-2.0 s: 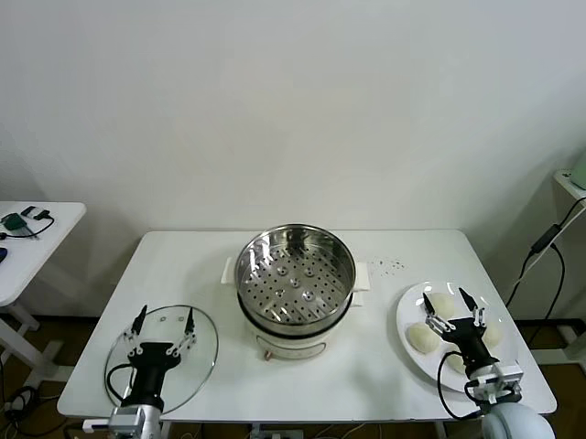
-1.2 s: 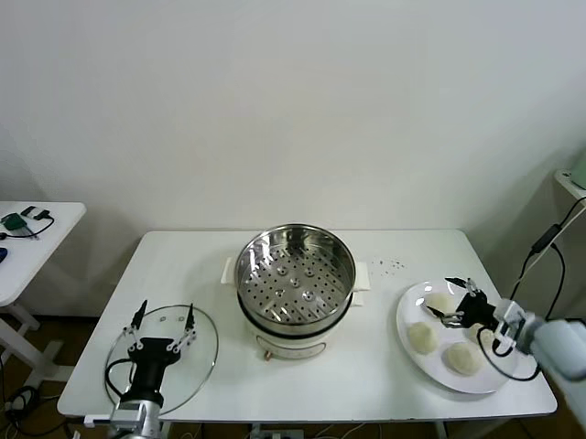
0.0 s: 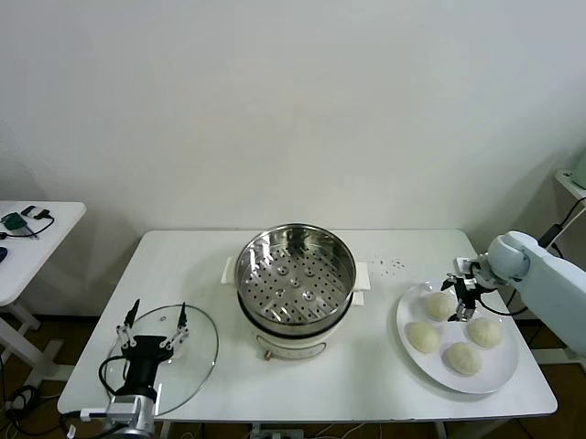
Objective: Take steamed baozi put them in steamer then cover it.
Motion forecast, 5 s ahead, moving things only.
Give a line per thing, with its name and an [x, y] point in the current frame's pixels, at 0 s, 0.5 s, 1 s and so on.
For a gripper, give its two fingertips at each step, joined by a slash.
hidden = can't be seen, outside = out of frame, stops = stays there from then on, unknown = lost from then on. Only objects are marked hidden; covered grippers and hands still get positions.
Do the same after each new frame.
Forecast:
white baozi: [440, 305] [439, 305] [440, 303] [418, 256] [353, 228] [312, 235] [299, 250] [295, 256] stops
robot's left gripper: [139, 299]/[183, 302] [134, 302]/[179, 304] [133, 303]/[178, 306] [133, 307]/[178, 310] [135, 308]/[180, 311] [133, 309]/[179, 312] [133, 313]/[178, 316] [134, 313]/[179, 316] [135, 315]/[180, 319] stops
robot's right gripper: [441, 291]/[447, 322] [439, 296]/[445, 322] [435, 285]/[443, 309] [386, 221]/[405, 241] [315, 218]/[343, 226] [290, 248]/[318, 250] [283, 256]/[315, 257] [290, 242]/[324, 245] [344, 219]/[370, 244] [414, 271]/[428, 303] [430, 314]/[441, 348]

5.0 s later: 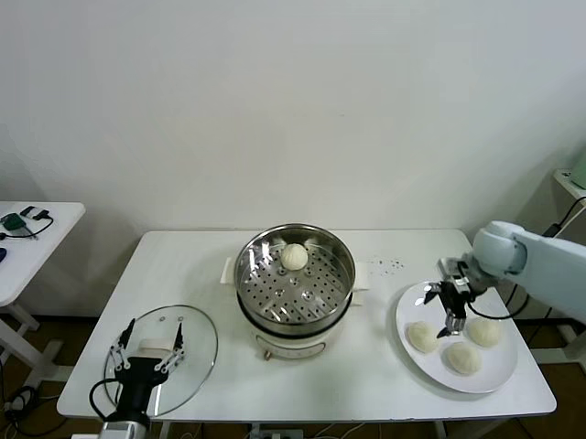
white baozi: [423, 337] [423, 337] [422, 337] [423, 328] [385, 307] [337, 284] [289, 261] [271, 274] [267, 284] stops
robot's left gripper: [136, 319]/[181, 323] [134, 323]/[180, 326] [136, 324]/[181, 328] [136, 325]/[181, 329] [144, 326]/[189, 330] [148, 325]/[193, 331] [150, 328]/[195, 334] [149, 328]/[193, 334] stops
robot's right gripper: [430, 314]/[441, 348] [426, 322]/[435, 355] [424, 327]/[431, 354] [426, 310]/[432, 335] [395, 229]/[399, 254] [322, 212]/[326, 237] [282, 250]/[287, 276] [273, 271]/[278, 296] [271, 266]/[277, 298] [324, 243]/[335, 276] [401, 278]/[414, 314]

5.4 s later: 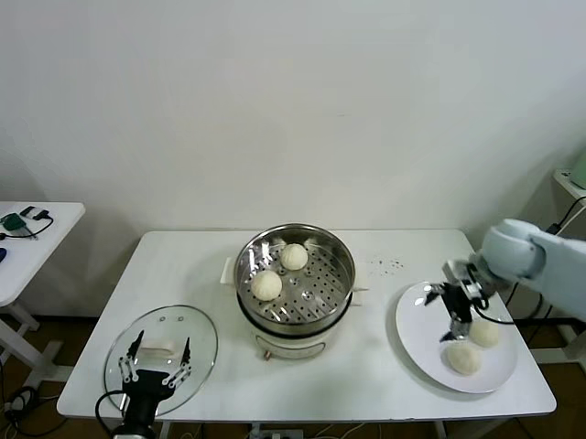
white baozi: [463, 358] [463, 358] [463, 358] [455, 338] [441, 305] [392, 303] [342, 301] [302, 300] [300, 305] stops
robot's right gripper: [439, 318]/[452, 354] [466, 341]/[481, 378] [461, 342]/[476, 378] [461, 342]/[473, 370] [421, 277]/[442, 299] [354, 235]/[383, 244] [299, 277]/[329, 276] [288, 310]/[318, 303] [282, 307]/[319, 300] [304, 252]/[340, 263] [393, 236]/[409, 269]

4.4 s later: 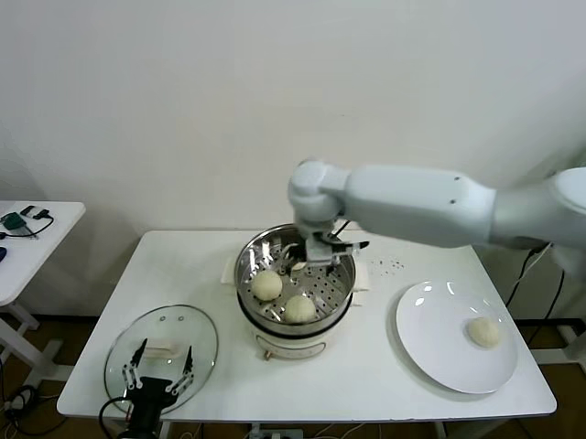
white baozi: [484, 332] [484, 332] [484, 332] [484, 332] [484, 332] [484, 331] [444, 301] [396, 263] [347, 226] [329, 256] [319, 275]
robot's left gripper: [147, 337]/[190, 344] [148, 337]/[192, 343] [149, 337]/[192, 345] [150, 340]/[193, 347] [150, 340]/[193, 347] [149, 338]/[192, 345] [150, 336]/[194, 343] [158, 335]/[201, 343] [166, 333]/[208, 342] stops
robot's right gripper: [297, 265]/[334, 269] [372, 229]/[392, 260] [451, 283]/[462, 317] [483, 312]/[493, 345] [485, 317]/[495, 350] [484, 320]/[493, 348] [467, 288]/[472, 313] [403, 214]/[406, 239] [346, 220]/[350, 246] [322, 251]/[327, 277] [322, 264]/[329, 293]

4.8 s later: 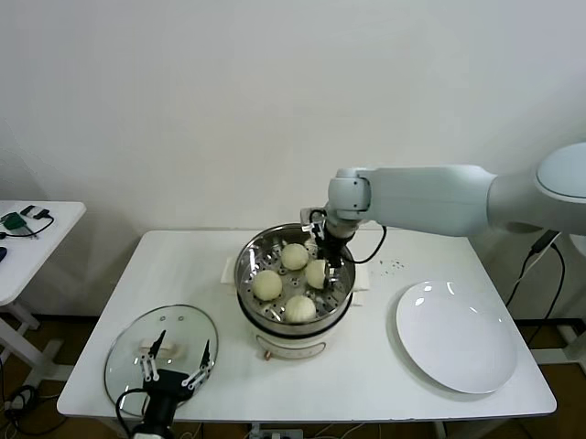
robot's left gripper: [166, 330]/[208, 339] [168, 329]/[210, 339] [169, 325]/[211, 335] [166, 318]/[209, 328] [159, 314]/[201, 325] [151, 313]/[183, 333] [163, 319]/[176, 344] [158, 324]/[163, 349] [151, 325]/[155, 349] [156, 314]/[160, 337] [161, 317]/[164, 329]
robot's right gripper: [322, 263]/[328, 289] [323, 258]/[329, 289] [331, 238]/[336, 270] [335, 215]/[330, 248] [368, 202]/[346, 228] [423, 229]/[394, 243] [462, 262]/[429, 270] [470, 276]/[436, 282] [470, 280]/[436, 286] [468, 284]/[434, 291] [462, 288]/[429, 296]

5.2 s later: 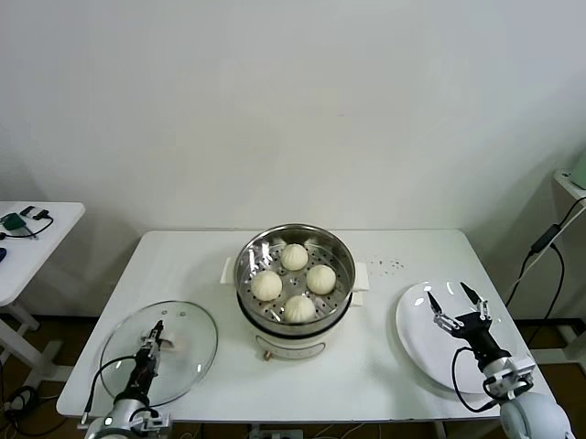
round glass lid: [158, 353] [150, 335] [141, 317] [158, 301] [212, 289] [267, 277] [294, 274] stops
robot's left gripper: [162, 319]/[163, 325] [158, 317]/[159, 319] [133, 294]/[134, 296] [150, 252]/[151, 255] [209, 227]/[209, 229] [272, 230]/[272, 233] [295, 233]/[295, 235] [298, 239]/[298, 242] [297, 240]/[297, 242] [297, 241]/[297, 243] [293, 239]/[294, 250]

